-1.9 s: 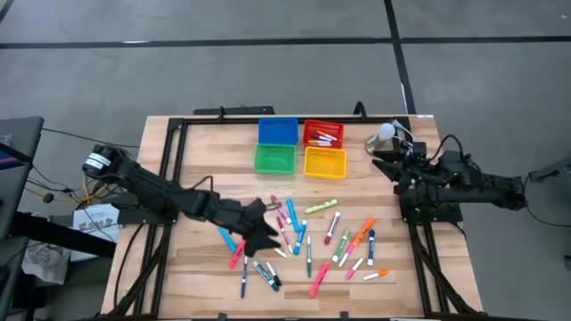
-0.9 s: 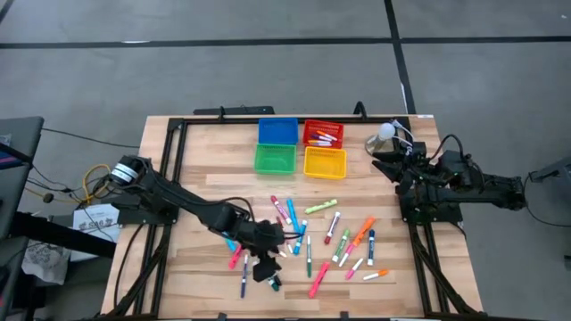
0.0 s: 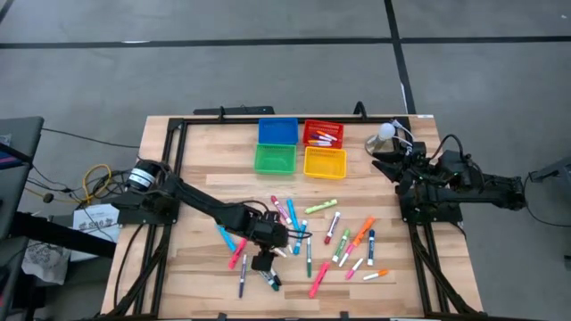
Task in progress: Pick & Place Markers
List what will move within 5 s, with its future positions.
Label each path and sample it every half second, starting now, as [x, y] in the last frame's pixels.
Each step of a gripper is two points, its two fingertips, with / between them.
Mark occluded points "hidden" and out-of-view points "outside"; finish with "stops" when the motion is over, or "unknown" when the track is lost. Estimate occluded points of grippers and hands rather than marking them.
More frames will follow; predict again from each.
white marker with yellow cap: [276, 249] [277, 250] [277, 248] [277, 248] [277, 248] [277, 248] [278, 248] [278, 247] [279, 246] [288, 227] [298, 203]
robot's left gripper: [281, 240]/[278, 256] [276, 236]/[272, 251] [274, 234]/[271, 249] [277, 234]/[273, 249] [279, 241]/[273, 255] [281, 240]/[275, 254] [282, 240]/[276, 254] [281, 244]/[277, 254] [277, 246]/[276, 249] [274, 242]/[274, 245] [289, 217]/[290, 220]

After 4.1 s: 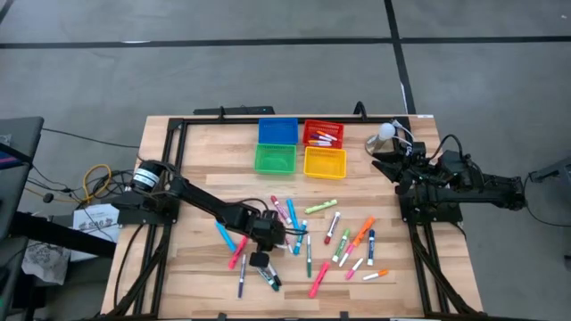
white marker with yellow cap: [279, 246] [290, 222] [300, 198] [309, 179] [309, 177] [310, 176] [310, 175] [309, 174] [309, 172] [310, 169] [316, 159]
robot's left gripper: [276, 245]/[276, 247] [275, 240]/[275, 243] [297, 207]/[297, 210] [310, 177]/[311, 179] [310, 171]/[311, 174] [310, 170]/[311, 173] [310, 170]/[311, 173] [310, 170]/[311, 173] [310, 171]/[311, 173] [310, 170]/[311, 174] [303, 172]/[306, 183]
robot's right gripper: [371, 162]/[371, 156] [372, 161]/[372, 155] [371, 162]/[370, 156] [348, 170]/[346, 162] [326, 171]/[324, 160] [306, 168]/[304, 157] [306, 168]/[304, 157] [301, 166]/[300, 154] [300, 163]/[300, 158] [300, 162]/[300, 162] [304, 155]/[304, 155]

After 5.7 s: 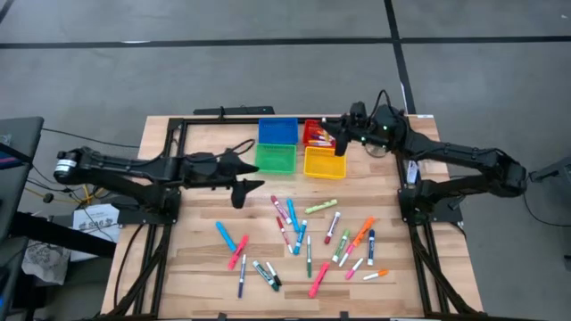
white marker with yellow cap: [327, 129] [324, 124] [314, 128] [319, 136] [319, 140] stops
robot's left gripper: [259, 170]/[263, 182] [244, 167]/[247, 178] stops
robot's right gripper: [319, 122]/[319, 121] [315, 115]/[315, 114] [304, 111]/[305, 110] [312, 128]/[313, 126] [317, 129]/[317, 128] [315, 128]/[316, 128] [325, 141]/[325, 140] [342, 177]/[342, 176] [346, 220]/[346, 219] [361, 252]/[361, 251] [362, 252]/[362, 251]

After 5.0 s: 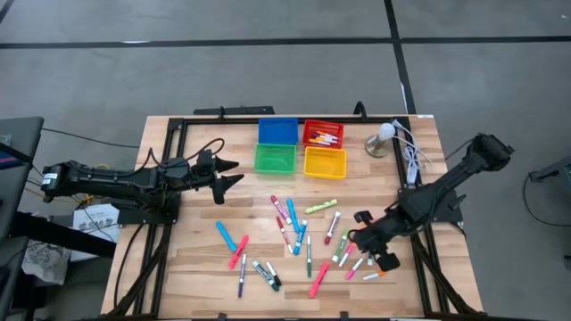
white marker with pink cap: [346, 255] [346, 255] [346, 255] [346, 255] [346, 255] [346, 255] [346, 254] [346, 254] [347, 254] [345, 245] [340, 226]
robot's right gripper: [362, 252]/[362, 251] [359, 253]/[357, 251] [352, 258]/[349, 255] [351, 258]/[349, 255] [351, 258]/[346, 251] [352, 258]/[347, 252] [349, 255]/[347, 251] [349, 253]/[349, 252] [356, 253]/[355, 252] [346, 250]/[346, 249] [342, 228]/[341, 227]

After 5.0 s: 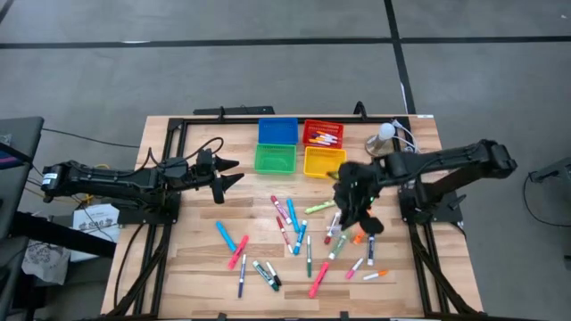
white marker with pink cap: [340, 226] [335, 170] [331, 114] [323, 119] [323, 128] [322, 134] [322, 137] [323, 139] stops
robot's right gripper: [342, 228]/[341, 227] [326, 173]/[326, 172] [331, 119]/[331, 117] [324, 122]/[325, 121] [324, 133]/[325, 132] [325, 140]/[325, 139] [325, 140]/[325, 139] [325, 142]/[326, 139] [327, 143]/[328, 140] [325, 137]/[326, 134] [322, 139]/[323, 136]

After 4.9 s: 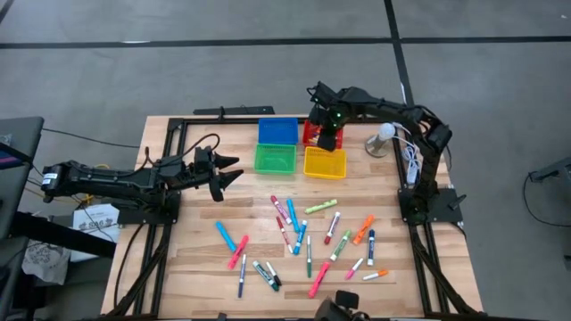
robot's left gripper: [241, 159]/[244, 171] [241, 158]/[244, 170] [240, 157]/[243, 168] [242, 162]/[243, 174] [242, 164]/[243, 175] [263, 179]/[262, 193] [273, 201]/[273, 214] [273, 199]/[273, 211] [272, 203]/[272, 215] [275, 202]/[274, 214] [265, 221]/[264, 233]
robot's right gripper: [323, 137]/[323, 135] [320, 140]/[320, 137] [331, 130]/[331, 127] [358, 140]/[358, 136] [362, 160]/[362, 157] [356, 171]/[356, 168] [358, 172]/[357, 169] [358, 172]/[357, 169] [358, 173]/[357, 170] [357, 184]/[356, 180] [351, 199]/[350, 195]

